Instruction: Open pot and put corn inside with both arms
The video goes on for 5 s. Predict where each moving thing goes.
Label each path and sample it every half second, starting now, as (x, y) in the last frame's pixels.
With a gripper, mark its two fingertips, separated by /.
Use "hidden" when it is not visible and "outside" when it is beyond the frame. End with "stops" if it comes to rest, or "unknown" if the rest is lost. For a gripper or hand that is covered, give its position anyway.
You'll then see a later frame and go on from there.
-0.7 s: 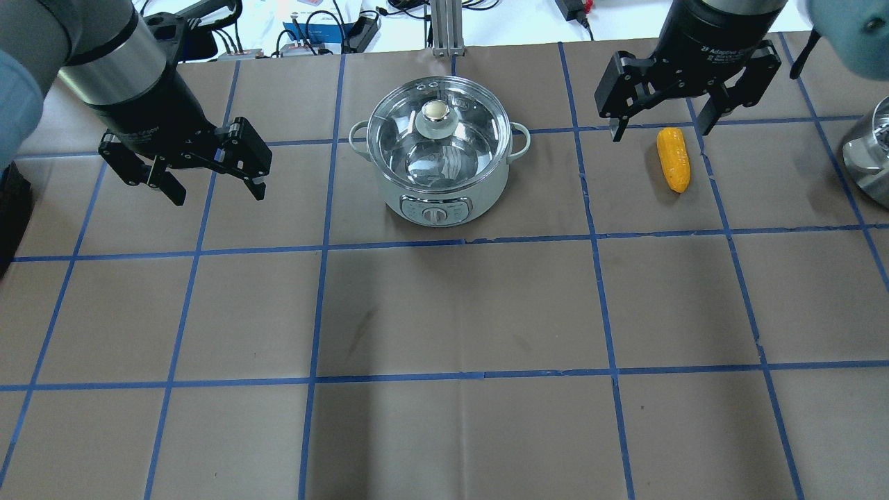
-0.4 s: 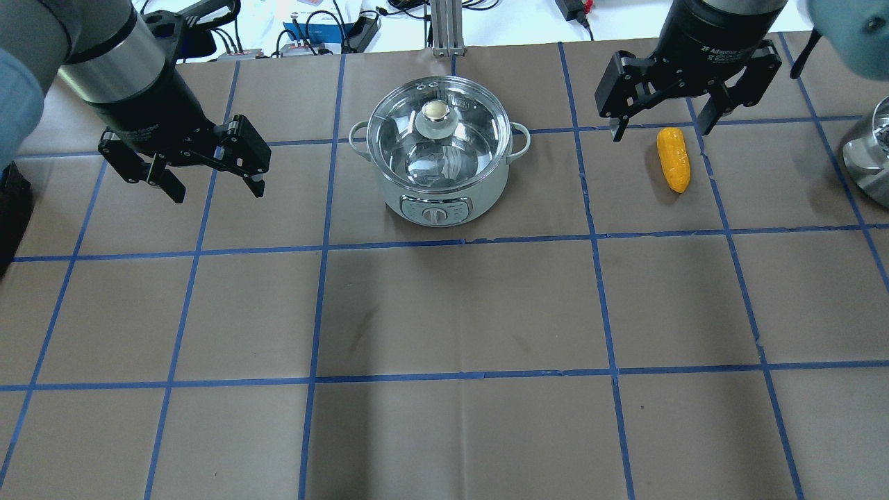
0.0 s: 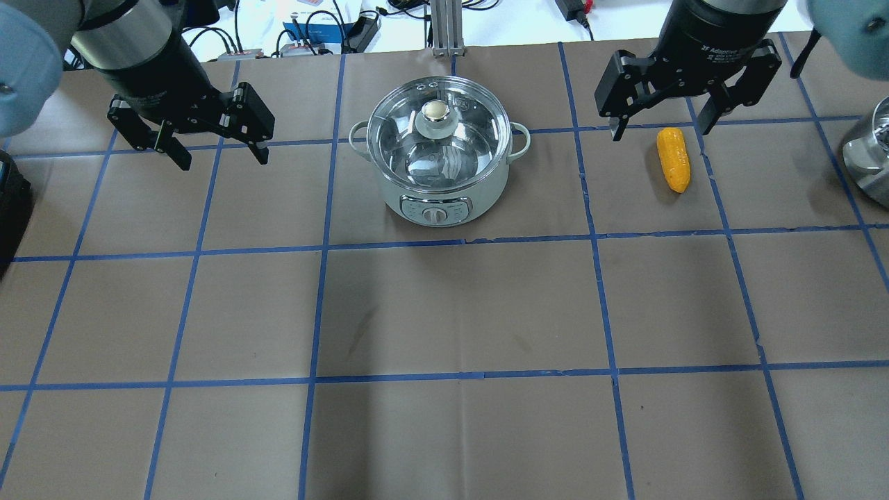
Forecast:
glass pot lid: (438, 132) (438, 132) (438, 132) (438, 132) (438, 132) (429, 127) (413, 118) (330, 109) (269, 147) (260, 173) (264, 183)
yellow corn cob: (674, 158) (674, 158) (674, 158) (674, 158) (674, 158) (674, 158) (674, 158) (674, 158) (616, 108) (495, 105) (454, 128)
robot's left gripper: (193, 165)/(264, 159) (246, 95)/(312, 90) (354, 81)/(411, 74) (396, 101)/(448, 92) (410, 114)/(462, 105) (422, 119)/(458, 113) (420, 108)/(449, 104) (314, 87)/(345, 86) (236, 133)/(262, 133) (243, 161)/(267, 163) (237, 167)/(275, 167)
robot's right gripper: (617, 134)/(697, 128) (617, 134)/(697, 129) (617, 134)/(697, 129) (619, 134)/(699, 129) (686, 106)/(759, 105) (676, 114)/(728, 114) (657, 138)/(698, 138) (660, 153)/(684, 153) (624, 101)/(644, 101) (480, 92)/(501, 93) (433, 116)/(453, 116)

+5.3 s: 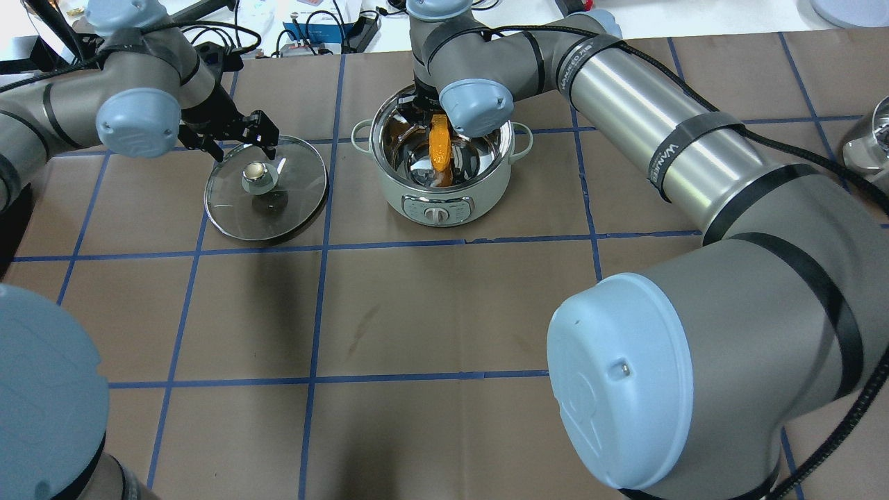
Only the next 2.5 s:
robot's left gripper: (224, 159)/(272, 157) (182, 145)/(242, 143) (198, 152)/(266, 152) (210, 160)/(279, 161) stops
robot's right gripper: (432, 130)/(451, 130) (426, 137)/(461, 135) (428, 98)/(484, 99) (506, 95)/(578, 100) (566, 110)/(643, 115) (570, 112)/(647, 116)

